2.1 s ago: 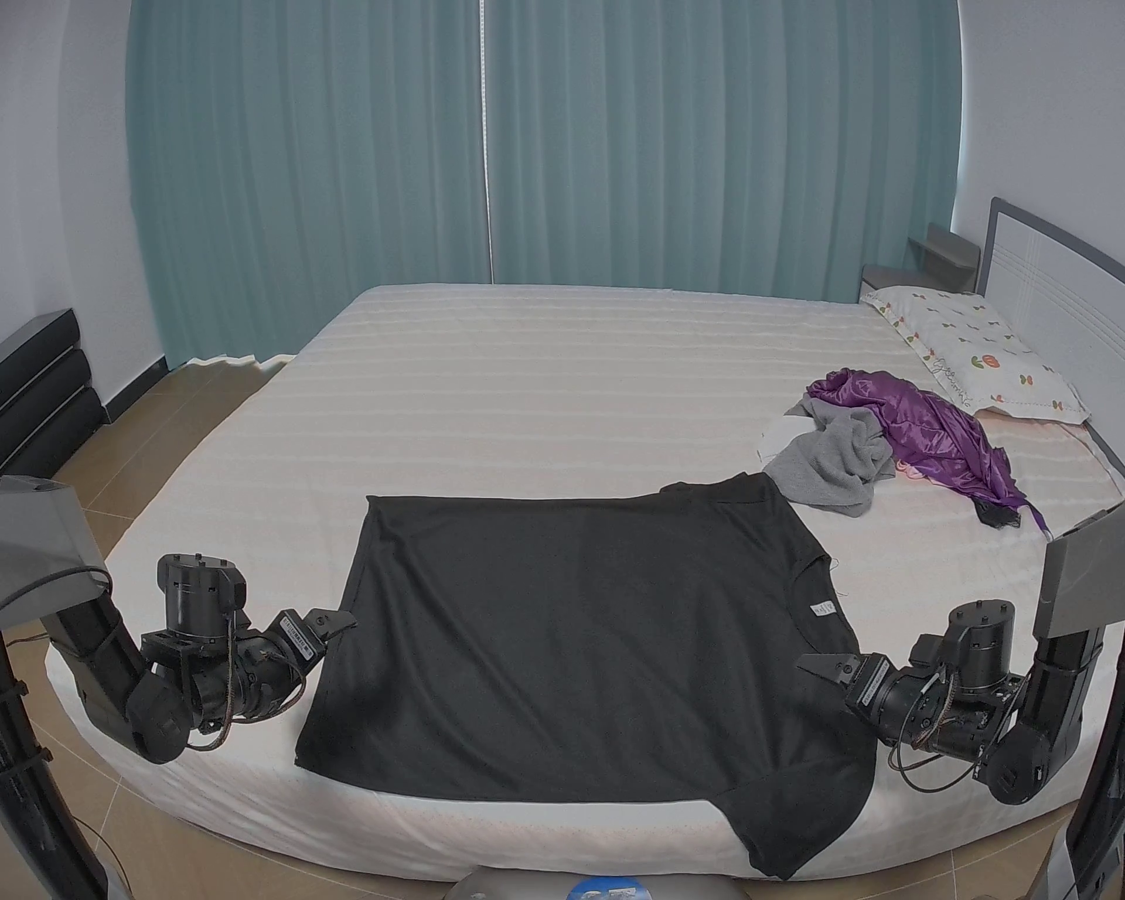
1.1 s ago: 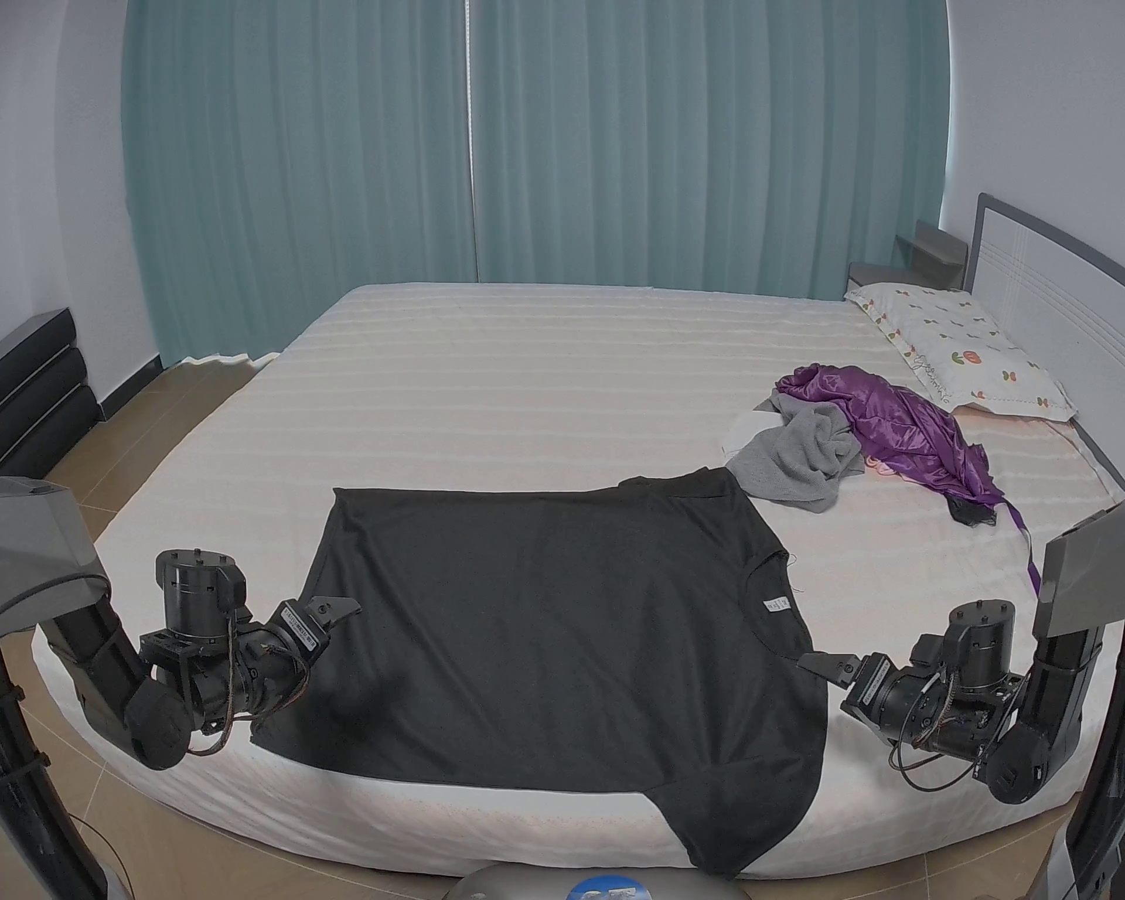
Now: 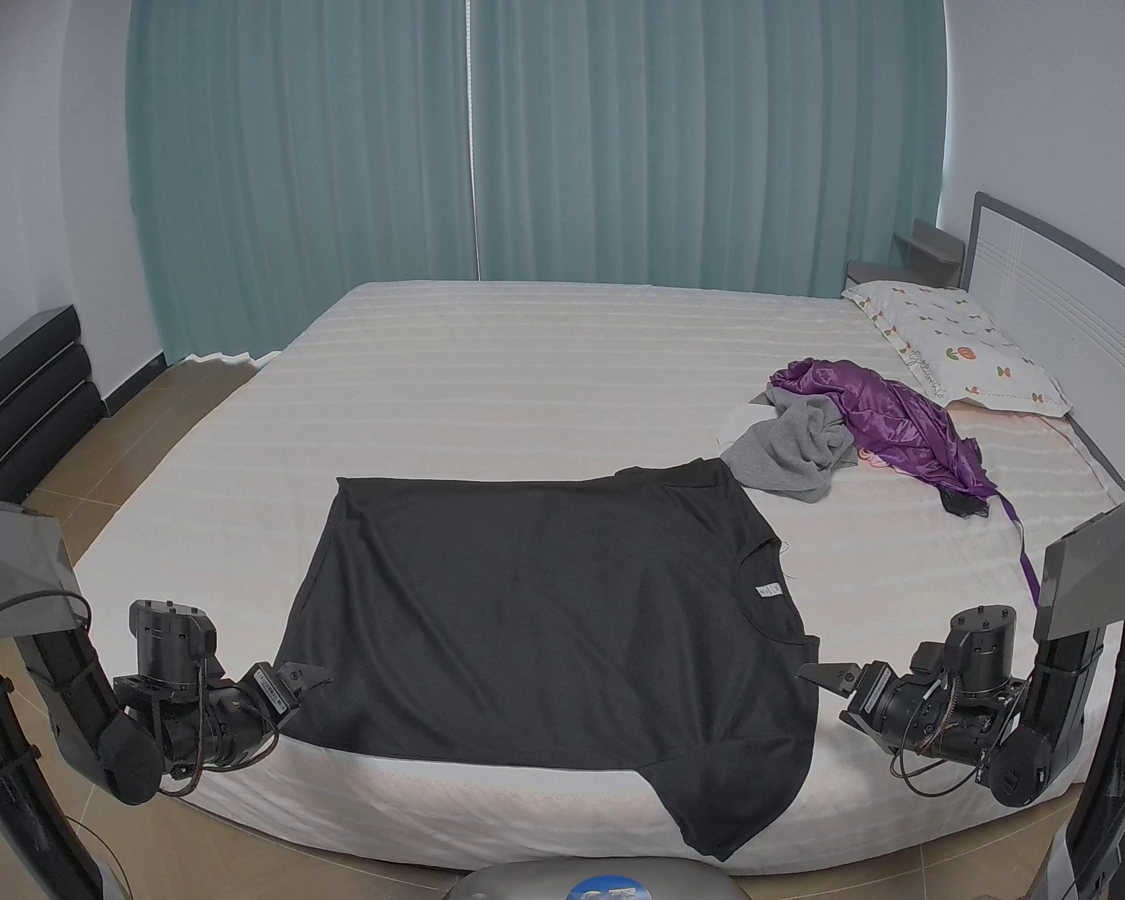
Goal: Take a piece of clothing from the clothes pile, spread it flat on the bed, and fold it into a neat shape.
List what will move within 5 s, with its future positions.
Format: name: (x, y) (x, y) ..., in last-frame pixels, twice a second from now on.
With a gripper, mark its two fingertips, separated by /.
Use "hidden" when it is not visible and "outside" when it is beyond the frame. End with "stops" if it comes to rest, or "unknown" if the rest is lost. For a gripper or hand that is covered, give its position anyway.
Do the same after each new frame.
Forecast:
robot's left gripper: (275, 724)/(325, 674) (259, 722)/(305, 671) (251, 718)/(291, 671) (258, 711)/(261, 708) (255, 718)/(258, 715) (253, 721)/(256, 718) (234, 733)/(281, 692) (252, 726)/(300, 693) (255, 720)/(300, 697) (274, 723)/(277, 721) (273, 725)/(275, 723)
robot's right gripper: (803, 673)/(844, 714) (802, 677)/(843, 718) (802, 678)/(843, 720) (801, 679)/(841, 720) (801, 679)/(841, 721) (801, 679)/(841, 721) (799, 683)/(841, 724) (798, 684)/(840, 725) (798, 684)/(839, 725) (797, 686)/(839, 727) (793, 697)/(836, 736)

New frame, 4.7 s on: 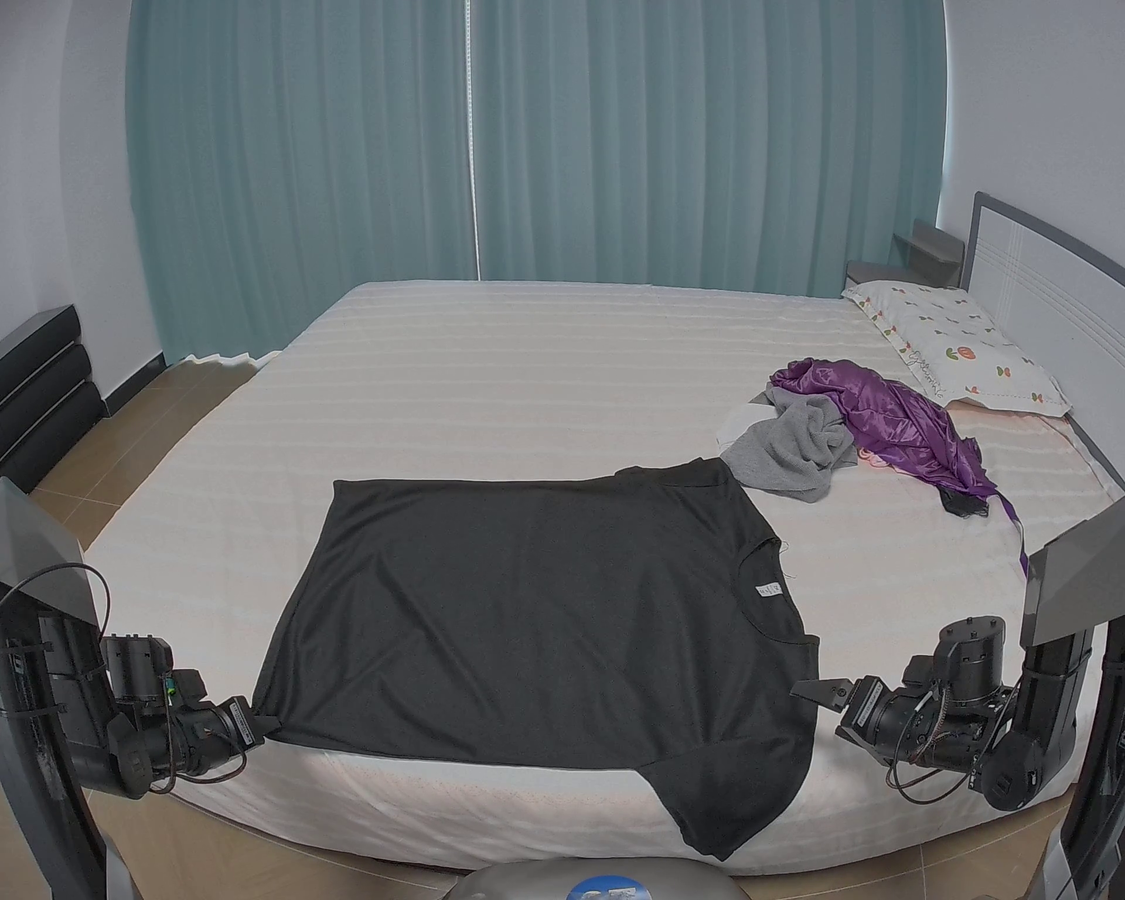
robot's right gripper: (797, 690)/(839, 729) (783, 692)/(827, 731) (793, 701)/(799, 706) (794, 671)/(796, 673) (784, 632)/(786, 635) (778, 616)/(788, 624) (781, 627)/(823, 661) (763, 678)/(807, 702) (760, 688)/(803, 713) (749, 695)/(794, 717) (741, 694)/(781, 712)

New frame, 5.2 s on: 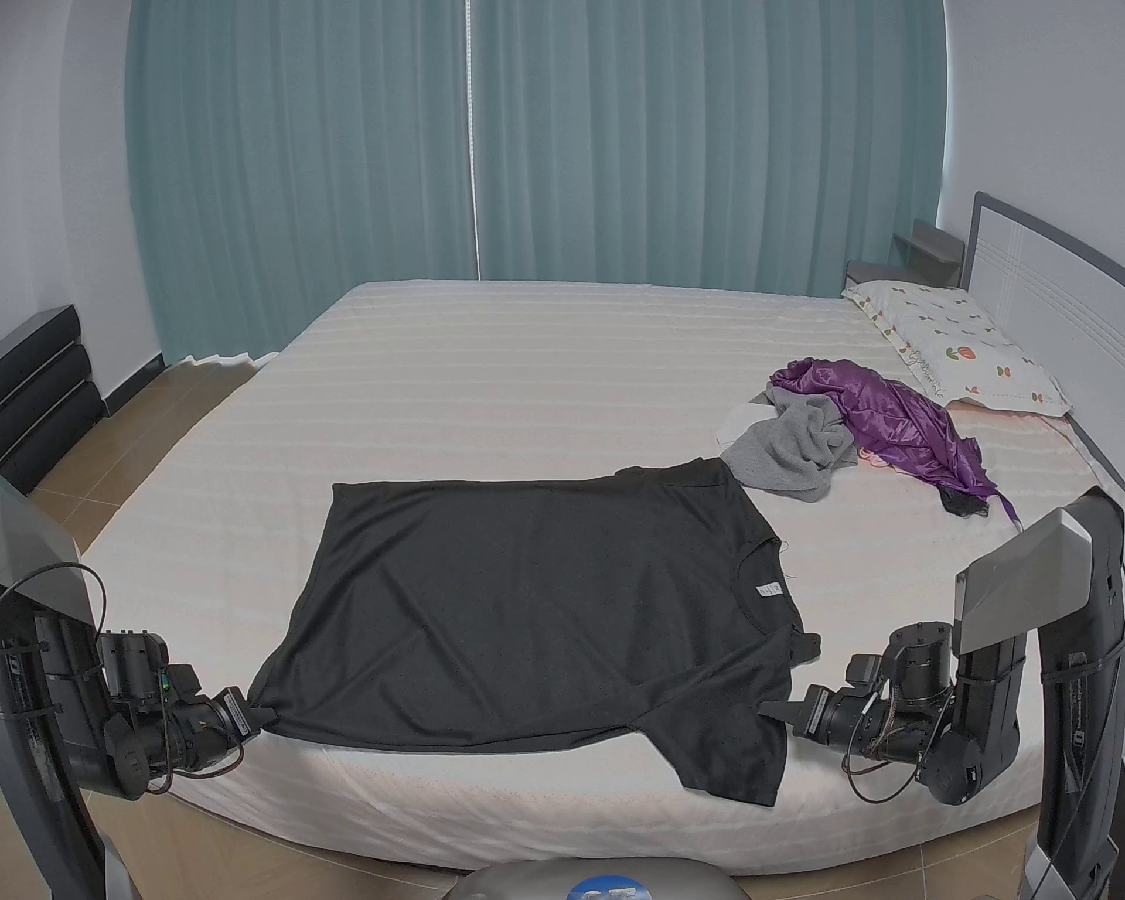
black T-shirt: (545, 615) (547, 617) (548, 617) (550, 619) (550, 627) (550, 635) (552, 650) (554, 665) (553, 645) (553, 630) (554, 628)
robot's left gripper: (270, 715)/(273, 713) (268, 713)/(271, 710) (258, 708)/(260, 706) (251, 711)/(254, 709) (246, 716)/(249, 715) (244, 725)/(248, 724) (238, 739)/(242, 738) (230, 763)/(234, 763) (223, 716)/(226, 715) (228, 665)/(232, 663) (230, 664)/(233, 662)
robot's right gripper: (763, 706)/(771, 710) (786, 710)/(788, 712) (810, 723)/(812, 724) (821, 733)/(823, 734) (829, 735)/(831, 736) (839, 765)/(841, 766) (848, 781)/(850, 781) (858, 796)/(860, 795) (857, 751)/(859, 750) (841, 680)/(844, 681) (843, 677)/(846, 677)

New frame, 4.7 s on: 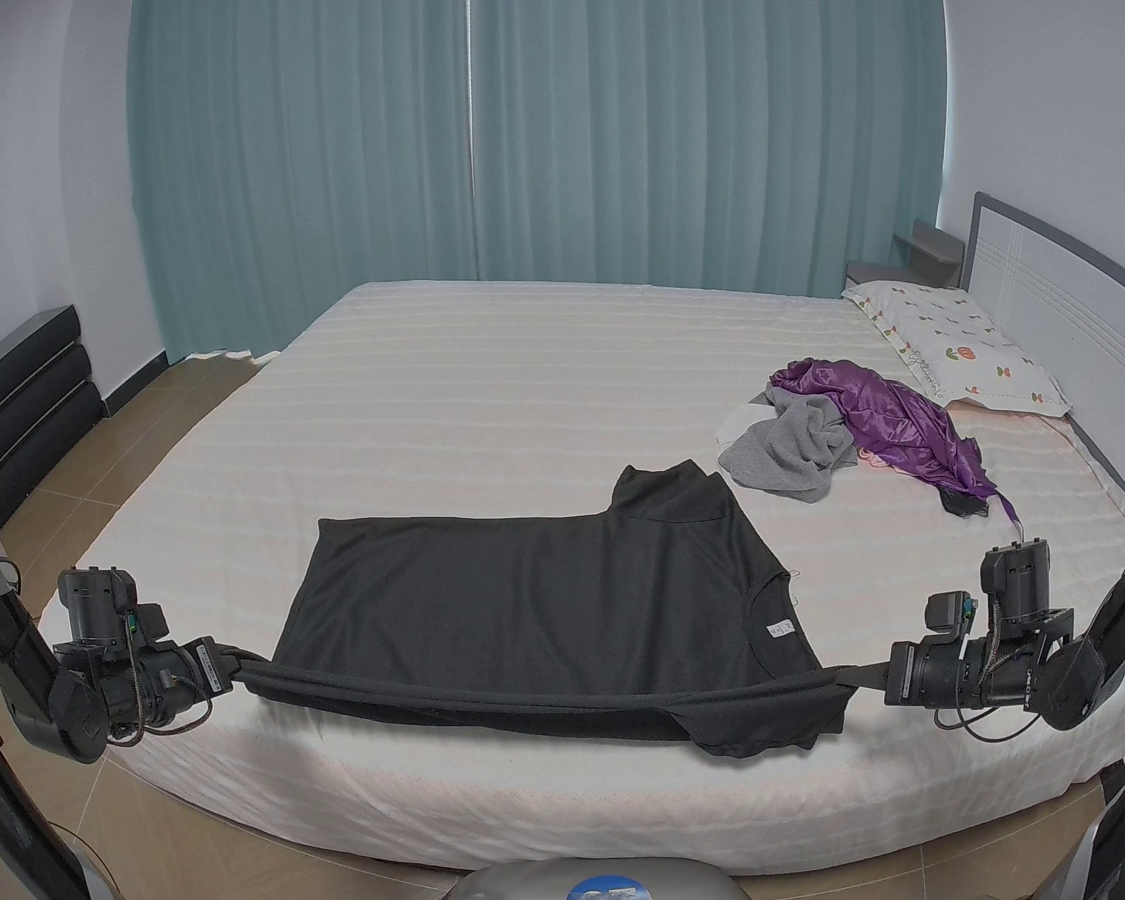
black T-shirt: (554, 628) (554, 628) (554, 628) (554, 628) (554, 628) (554, 628) (554, 628) (555, 644) (555, 659) stops
robot's left gripper: (229, 662)/(232, 660) (235, 662)/(239, 660) (268, 649)/(271, 647) (274, 634)/(277, 632) (272, 633)/(276, 631) (288, 642)/(295, 638) (264, 650)/(314, 608) (250, 652)/(293, 599) (255, 695)/(311, 653) (280, 665)/(284, 661) (276, 636)/(278, 633)
robot's right gripper: (841, 676)/(843, 677) (838, 666)/(841, 666) (813, 652)/(816, 653) (807, 650)/(810, 651) (808, 648)/(810, 649) (792, 647)/(803, 651) (783, 641)/(829, 669) (808, 625)/(840, 667) (805, 660)/(838, 702) (800, 668)/(834, 708) (799, 669)/(834, 709)

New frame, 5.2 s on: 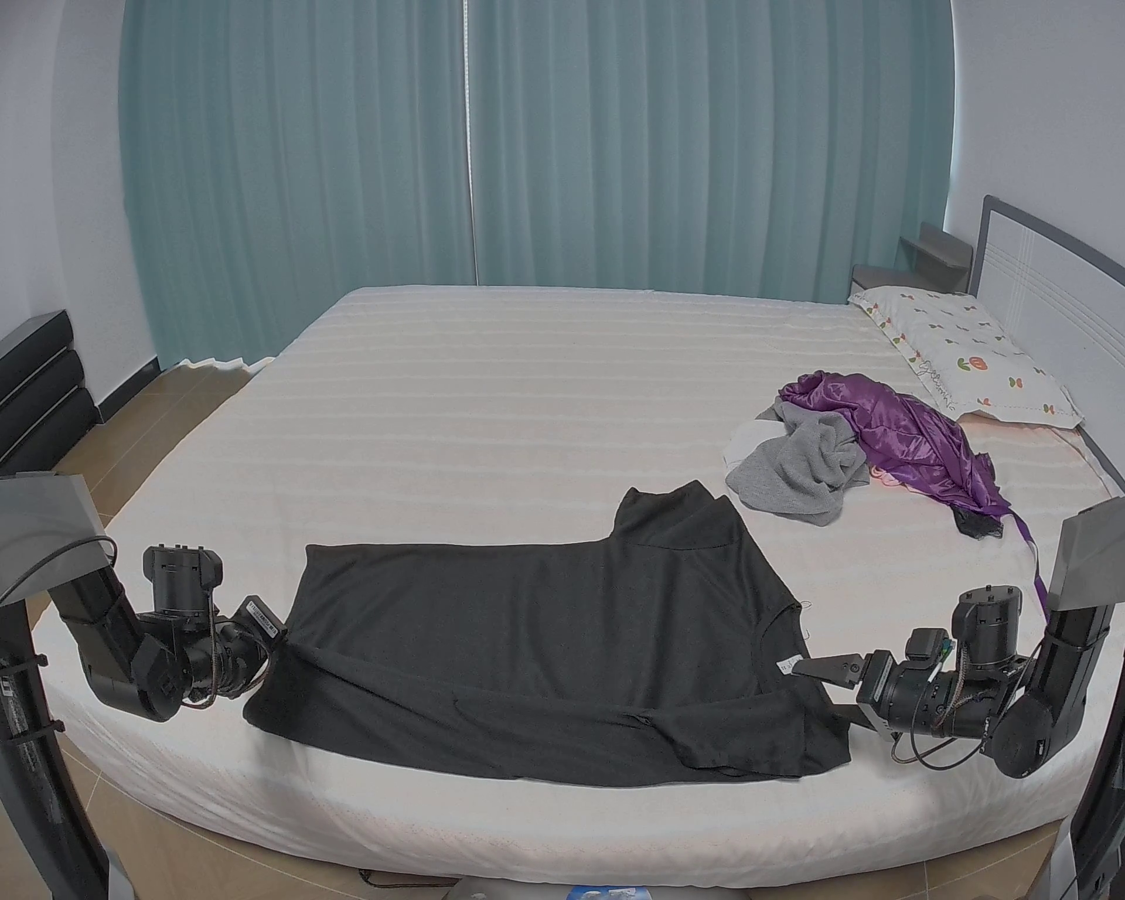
robot's left gripper: (277, 637)/(279, 634) (282, 644)/(284, 641) (280, 644)/(282, 641) (278, 642)/(280, 639) (274, 643)/(276, 640) (260, 649)/(263, 646) (253, 659)/(256, 656) (240, 678)/(243, 675) (226, 682)/(229, 679) (221, 692)/(224, 689) (226, 668)/(230, 665)
robot's right gripper: (797, 669)/(832, 709) (785, 645)/(821, 682) (759, 660)/(803, 679) (766, 680)/(810, 692) (794, 694)/(796, 694) (819, 690)/(821, 691) (842, 683)/(844, 684) (848, 678)/(850, 679) (858, 693)/(860, 694) (863, 703)/(865, 703) (857, 673)/(859, 674)

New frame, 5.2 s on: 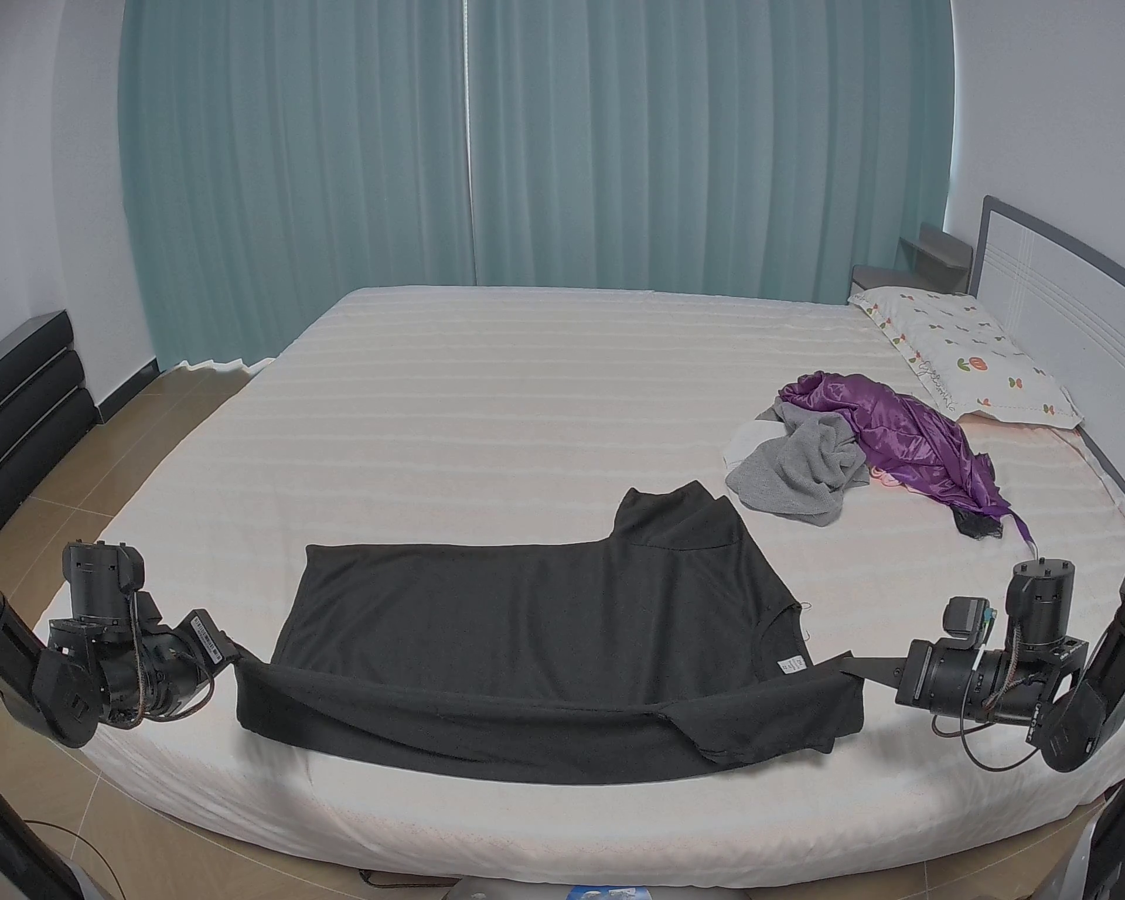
black T-shirt: (556, 659) (556, 659) (555, 657) (554, 654) (554, 654) (554, 654) (554, 654) (554, 654) (560, 652) (577, 652) (580, 652)
robot's left gripper: (229, 653)/(232, 650) (230, 658)/(233, 656) (238, 649)/(241, 646) (249, 645)/(252, 643) (270, 645)/(274, 642) (283, 649)/(286, 647) (263, 672)/(313, 627) (245, 665)/(292, 613) (246, 656)/(282, 592) (246, 652)/(282, 588) (262, 574)/(297, 512)
robot's right gripper: (845, 665)/(847, 665) (841, 671)/(844, 671) (836, 648)/(838, 649) (824, 643)/(826, 644) (810, 643)/(812, 644) (799, 641)/(802, 642) (780, 633)/(817, 655) (801, 601)/(830, 644) (811, 621)/(838, 667) stops

